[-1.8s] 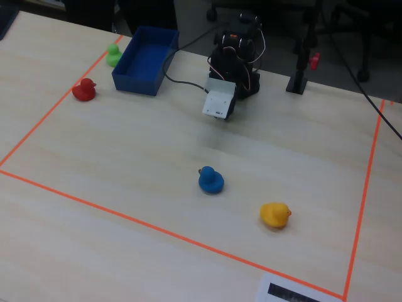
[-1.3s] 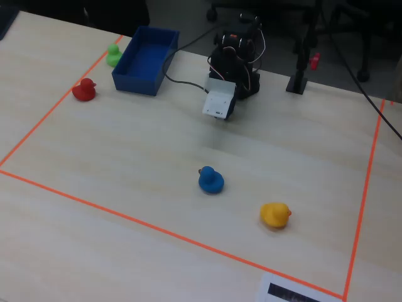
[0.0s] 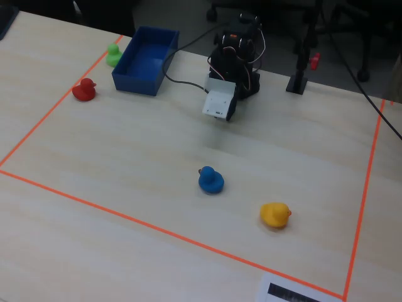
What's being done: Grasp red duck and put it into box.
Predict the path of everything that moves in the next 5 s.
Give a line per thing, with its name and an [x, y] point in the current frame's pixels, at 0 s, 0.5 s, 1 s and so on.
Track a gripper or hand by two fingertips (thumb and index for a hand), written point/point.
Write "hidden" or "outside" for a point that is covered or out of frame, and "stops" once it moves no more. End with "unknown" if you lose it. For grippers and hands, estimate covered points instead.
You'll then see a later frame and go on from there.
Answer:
red rubber duck: [84, 90] [84, 90] [84, 90] [84, 90] [84, 90] [84, 90] [84, 90] [84, 90] [82, 90] [79, 89] [84, 44]
human hand: outside outside outside outside outside [380, 105]/[395, 121] [378, 112]/[392, 126] [376, 118]/[389, 132] [376, 115]/[391, 127] [378, 104]/[396, 116] outside
gripper: [218, 120]/[224, 121] [217, 124]/[217, 124] [181, 108]/[182, 109] [84, 56]/[84, 63] [80, 60]/[77, 70] [80, 73]/[76, 84] [89, 80]/[86, 92] [86, 83]/[83, 95] [84, 83]/[82, 88] [80, 84]/[79, 87] [88, 41]/[87, 43]

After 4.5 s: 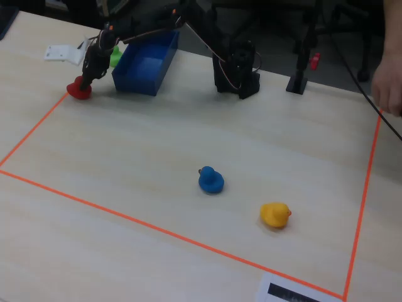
red rubber duck: [79, 89] [84, 44] [139, 35] [144, 44] [144, 49] [144, 52] [151, 65] stops
gripper: [80, 84]/[79, 87] [88, 41]/[87, 43] [140, 31]/[139, 33] [146, 41]/[144, 43] [144, 46]/[143, 49] [146, 49]/[144, 53] [145, 45]/[139, 55] [104, 35]/[100, 37] [187, 82]/[187, 82] [217, 104]/[217, 104] [219, 121]/[219, 121]

